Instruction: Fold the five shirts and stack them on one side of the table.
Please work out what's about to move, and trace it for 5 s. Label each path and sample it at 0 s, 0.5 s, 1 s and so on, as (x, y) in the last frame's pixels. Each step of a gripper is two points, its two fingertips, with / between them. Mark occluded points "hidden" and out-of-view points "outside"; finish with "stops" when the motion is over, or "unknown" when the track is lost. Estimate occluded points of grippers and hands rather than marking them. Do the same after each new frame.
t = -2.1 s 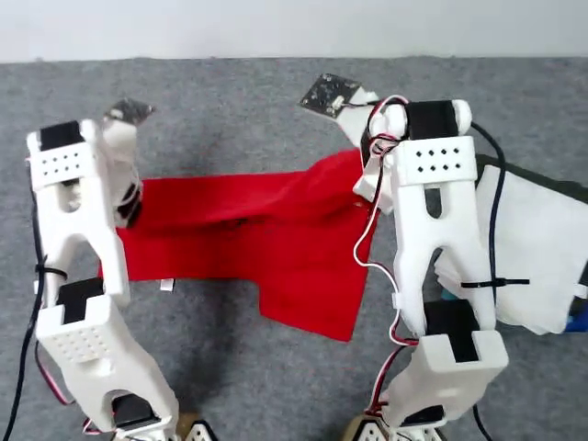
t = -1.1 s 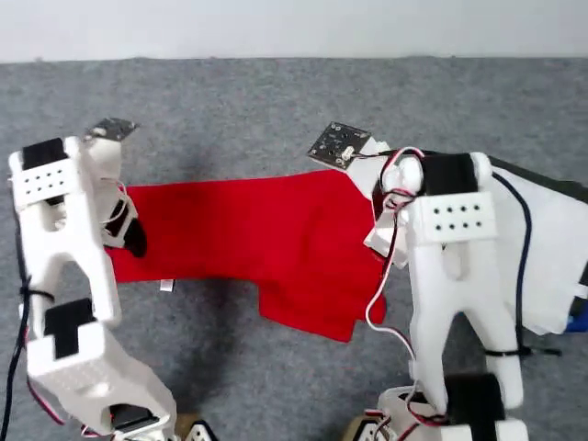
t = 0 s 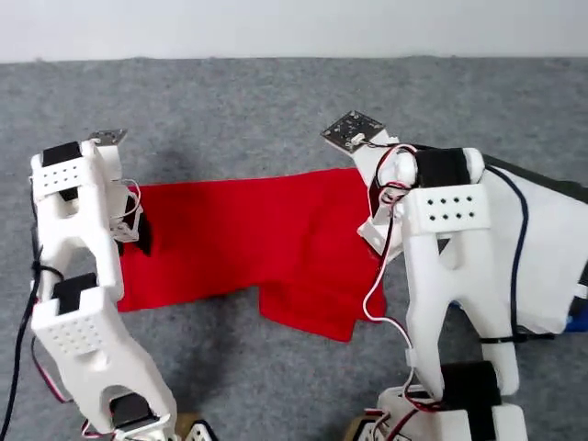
left gripper: (149, 256)/(120, 257) (142, 256)/(112, 258) (141, 260)/(111, 263) (138, 258)/(117, 261) (131, 248)/(126, 250) (128, 244)/(123, 246) (125, 240)/(120, 241) (121, 225)/(115, 227) (114, 201)/(105, 204) (105, 187)/(88, 193) (194, 216)/(176, 221)
right gripper: (379, 258)/(383, 255) (379, 258)/(383, 255) (379, 258)/(383, 254) (379, 257)/(383, 254) (379, 257)/(383, 254) (379, 257)/(383, 254) (379, 257)/(383, 254) (379, 257)/(383, 254) (379, 257)/(383, 254) (379, 257)/(383, 254) (419, 277)/(430, 276)

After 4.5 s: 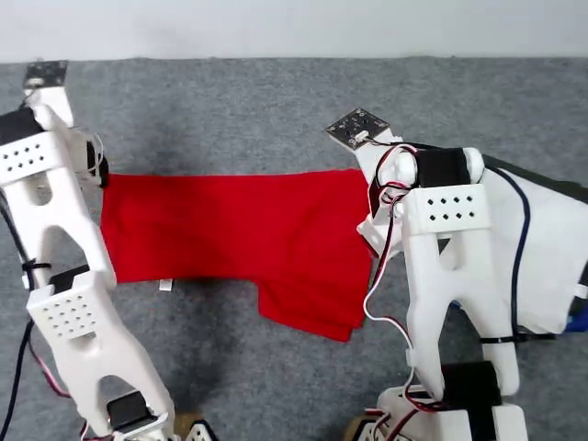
red shirt: (252, 239) (252, 239) (252, 239) (252, 239) (252, 239) (252, 238) (248, 234) (243, 230) (239, 225) stops
left gripper: (105, 187)/(88, 193) (194, 216)/(176, 221) (283, 245)/(265, 250) (277, 300)/(260, 292) (296, 310)/(279, 296) (312, 335)/(300, 320) (309, 312)/(300, 300) (302, 275)/(295, 268) (296, 239)/(289, 236) (300, 221)/(286, 217) (304, 202)/(283, 198)
right gripper: (379, 257)/(383, 254) (419, 277)/(430, 276) (458, 296)/(478, 298) (469, 326)/(486, 328) (476, 330)/(492, 332) (476, 331)/(492, 333) (475, 331)/(492, 333) (474, 332)/(491, 334) stops

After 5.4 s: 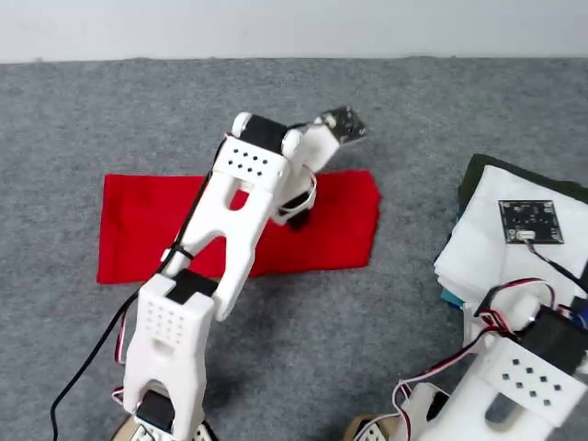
red shirt: (238, 225) (238, 225) (238, 225) (238, 225) (238, 225) (234, 224) (220, 220) (220, 220) (247, 220) (269, 220) (282, 222)
left gripper: (297, 229)/(275, 220) (268, 262)/(251, 252) (257, 239)/(238, 236) (181, 221)/(156, 223) (125, 232)/(98, 239) (127, 233)/(109, 236) (112, 223)/(106, 224) (128, 220)/(122, 221) (201, 213)/(196, 213) (261, 210)/(256, 208) (304, 214)/(298, 211)

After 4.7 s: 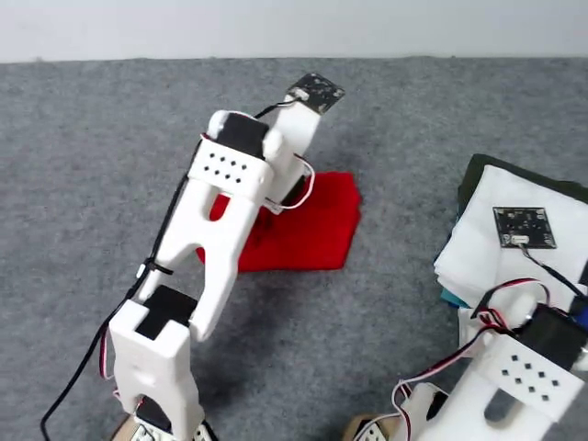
red shirt: (277, 220) (286, 224) (292, 228) (294, 230) (290, 230) (288, 231) (288, 231) (288, 231) (288, 228) (288, 224) (290, 220)
left gripper: (282, 210)/(277, 208) (318, 217)/(312, 213) (306, 197)/(292, 195) (272, 224)/(257, 222) (246, 268)/(233, 262) (214, 231)/(198, 233) (116, 254)/(101, 258) (71, 271)/(60, 274) (74, 269)/(60, 273) (80, 270)/(64, 274) (81, 271)/(64, 275)
right gripper: (467, 337)/(483, 339) (467, 337)/(483, 339) (467, 337)/(483, 339) (467, 337)/(483, 339) (467, 337)/(483, 339) (444, 322)/(460, 323) (381, 258)/(399, 256) (347, 209)/(368, 207) (334, 196)/(352, 193) (325, 180)/(334, 178) (325, 168)/(334, 166)

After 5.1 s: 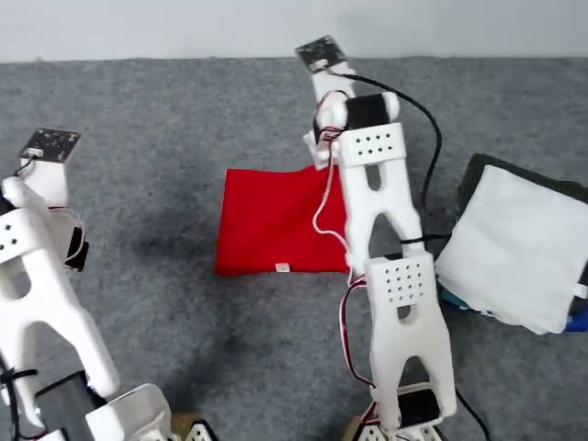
red shirt: (290, 220) (290, 221) (290, 221) (294, 221) (312, 219) (311, 208) (307, 204) (307, 204) (307, 204) (307, 204) (315, 199)
left gripper: (81, 271)/(64, 275) (77, 273)/(61, 277) (62, 280)/(46, 284) (64, 281)/(47, 285) (71, 286)/(55, 289) (81, 303)/(67, 305) (88, 314)/(74, 316) stops
right gripper: (325, 165)/(334, 164) (309, 191)/(332, 186) (308, 212)/(335, 208) (315, 230)/(338, 224) (345, 211)/(353, 205) (341, 198)/(344, 186) (320, 178)/(335, 169) (308, 156)/(336, 156) (303, 184)/(333, 187) (307, 211)/(333, 213) (321, 207)/(330, 207)

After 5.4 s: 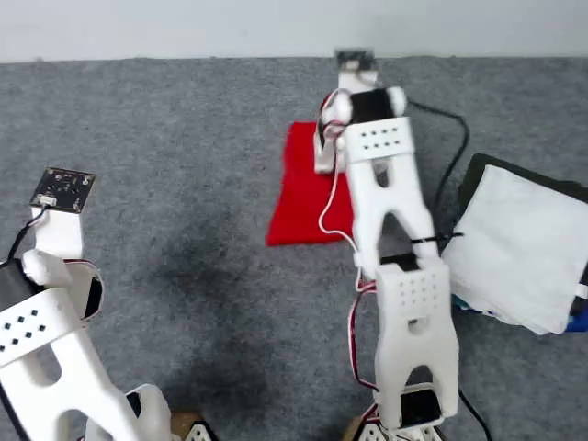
red shirt: (338, 181) (402, 195) (466, 209) (518, 222) (522, 230) (526, 237) stops
left gripper: (89, 316)/(75, 318) (89, 316)/(75, 318) (89, 316)/(75, 318) (89, 316)/(75, 318) (89, 316)/(75, 318) (89, 316)/(75, 318) (89, 316)/(75, 318) (88, 319)/(75, 321) (87, 323)/(74, 325) (101, 296)/(87, 299) (119, 262)/(103, 266)
right gripper: (333, 176)/(340, 176) (403, 188)/(410, 189) (474, 199)/(481, 201) (533, 209)/(540, 212) (544, 210)/(552, 213) (554, 210)/(564, 214) (554, 205)/(572, 209) (522, 202)/(541, 204) (482, 200)/(501, 199) (461, 223)/(480, 223) (444, 252)/(463, 254)

